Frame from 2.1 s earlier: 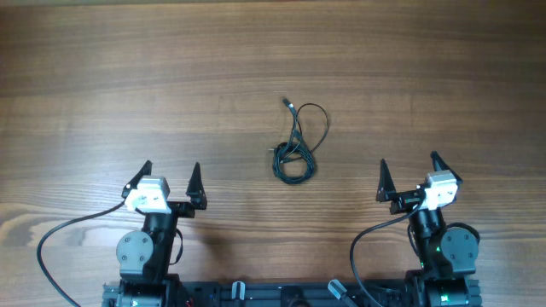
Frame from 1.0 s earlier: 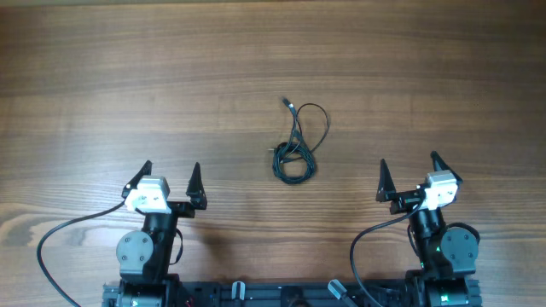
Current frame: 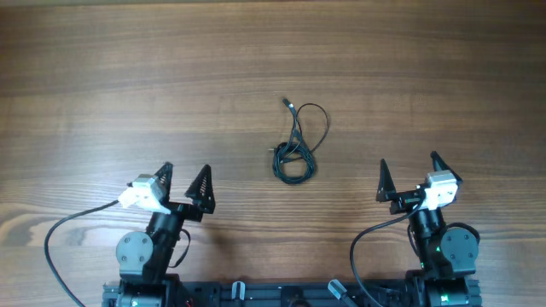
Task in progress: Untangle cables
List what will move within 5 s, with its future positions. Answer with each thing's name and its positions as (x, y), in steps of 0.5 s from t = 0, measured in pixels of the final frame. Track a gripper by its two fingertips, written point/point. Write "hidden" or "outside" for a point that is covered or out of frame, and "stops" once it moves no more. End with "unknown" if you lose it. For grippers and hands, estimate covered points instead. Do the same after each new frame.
tangled black cables: (297, 152) (297, 152) (297, 152) (297, 152) (297, 152) (297, 152) (295, 154) (288, 154) (278, 152) stops
robot's left gripper: (171, 164)/(206, 166) (179, 164)/(213, 160) (228, 135)/(262, 133) (253, 157)/(282, 156) (260, 158)/(282, 157) (270, 161)/(286, 160) (278, 165)/(278, 165) (256, 161)/(257, 161) (256, 167)/(256, 167) (255, 165)/(255, 165) (252, 154)/(253, 155)

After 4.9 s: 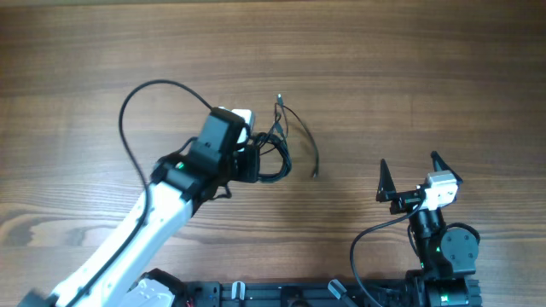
tangled black cables: (275, 151) (275, 154) (283, 159) (296, 166) (308, 173) (312, 168) (315, 163) (314, 159) (324, 163) (321, 162) (307, 155)
robot's left gripper: (253, 157)/(254, 157) (252, 155)/(252, 155) (270, 169)/(270, 169) (286, 176)/(286, 176) (288, 173)/(288, 173) (305, 191)/(305, 191) (286, 182)/(287, 183) (299, 164)/(299, 164) (317, 170)/(317, 170) (321, 164)/(321, 164) (294, 163)/(294, 163)
robot's right gripper: (383, 160)/(431, 153) (384, 157)/(414, 157) (382, 158)/(383, 167) (347, 167)/(345, 175) (335, 153)/(338, 171) (332, 147)/(333, 150) (328, 150)/(328, 150) (312, 159)/(312, 159) (319, 157)/(319, 157) (314, 155)/(320, 168) (338, 136)/(344, 158)

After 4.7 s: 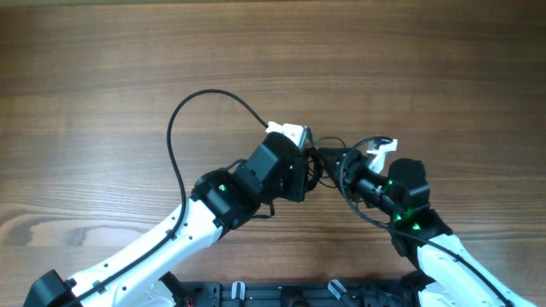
tangled black cables: (313, 162) (302, 149) (298, 143) (301, 145) (289, 149) (307, 151) (310, 149) (305, 155) (301, 162) (298, 168) (298, 171)
robot's left gripper: (304, 169)/(305, 169) (291, 159)/(291, 159) (291, 150)/(291, 150) (304, 159)/(304, 158) (289, 166)/(290, 166) (309, 162)/(309, 162) (271, 153)/(297, 144) (279, 173)/(295, 169) (262, 172)/(276, 168) (259, 169)/(275, 166) (257, 166)/(275, 164)
robot's right gripper: (320, 150)/(326, 164) (338, 138)/(344, 161) (314, 166)/(317, 189) (320, 162)/(320, 184) (320, 161)/(319, 189) (318, 163)/(317, 170) (324, 154)/(325, 154) (317, 154)/(317, 154) (313, 161)/(313, 161) (312, 163)/(313, 163) (311, 168)/(312, 168)

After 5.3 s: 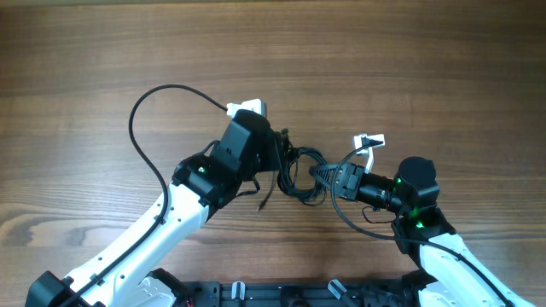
tangled black cables: (298, 172) (298, 178) (297, 180) (297, 181) (296, 182) (299, 182) (304, 182) (305, 185) (305, 181) (304, 178) (301, 176)
robot's left gripper: (268, 144)/(285, 142) (280, 141)/(299, 140) (240, 168)/(257, 164) (255, 160)/(280, 154) (269, 163)/(281, 160) (279, 145)/(280, 145) (302, 157)/(303, 157) (302, 175)/(302, 175) (302, 188)/(320, 192) (259, 154)/(296, 154) (244, 176)/(280, 169)
robot's right gripper: (311, 171)/(311, 171) (310, 175)/(310, 176) (310, 175)/(310, 176) (309, 181)/(309, 181) (308, 182)/(309, 182) (311, 185)/(311, 185) (312, 182)/(312, 183) (310, 182)/(310, 183) (312, 173)/(312, 174) (312, 169)/(313, 170) (314, 160)/(315, 161)

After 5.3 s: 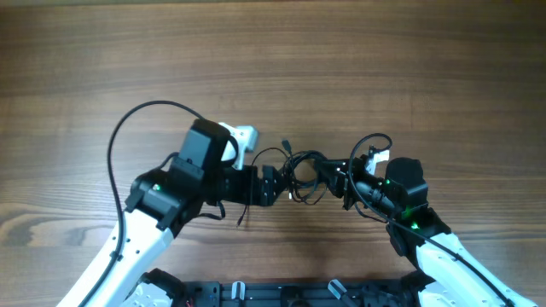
tangled black cables: (299, 174) (301, 167) (303, 157) (301, 158) (301, 158) (300, 158) (300, 158) (300, 158) (300, 158) (295, 157) (286, 155)
robot's left gripper: (253, 179)/(286, 185) (287, 175)/(312, 153) (294, 177)/(317, 153) (283, 168)/(292, 143) (290, 169)/(293, 152) (299, 178)/(303, 165) (304, 184)/(310, 163) (303, 180)/(307, 161) (306, 179)/(308, 170) (289, 158)/(289, 158) (274, 152)/(274, 152)
robot's right gripper: (315, 163)/(315, 164) (314, 154)/(314, 155) (314, 146)/(314, 146) (313, 148)/(313, 148) (313, 148)/(313, 149) (313, 150)/(313, 151) (313, 148)/(314, 149) (313, 148)/(314, 149) (313, 149)/(313, 150) (308, 150)/(316, 158) (288, 170)/(301, 165)

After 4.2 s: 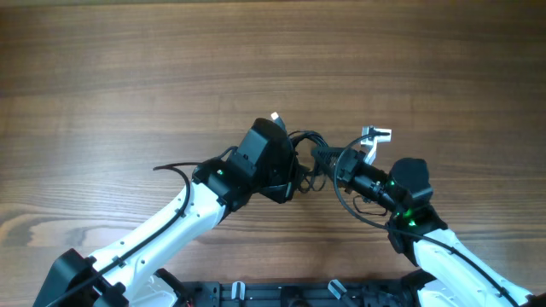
tangled black cables: (300, 158) (292, 156) (283, 154) (283, 152) (275, 151) (264, 149) (249, 147) (258, 155) (272, 159) (277, 155) (254, 135)
robot's left gripper: (307, 171)/(307, 171) (274, 152)/(274, 152) (282, 158)/(282, 157) (292, 162)/(292, 162) (274, 158)/(274, 158) (232, 136)/(232, 136) (235, 141)/(235, 141) (260, 158)/(260, 158) (279, 173)/(279, 172) (270, 158)/(270, 158) (241, 134)/(241, 134)
robot's right gripper: (312, 150)/(313, 152) (305, 156)/(316, 157) (282, 172)/(296, 167) (295, 167)/(296, 167) (323, 157)/(324, 157) (313, 154)/(325, 162) (278, 173)/(286, 178) (270, 172)/(279, 175) (294, 160)/(303, 167) (329, 156)/(338, 166) (325, 153)/(341, 164)

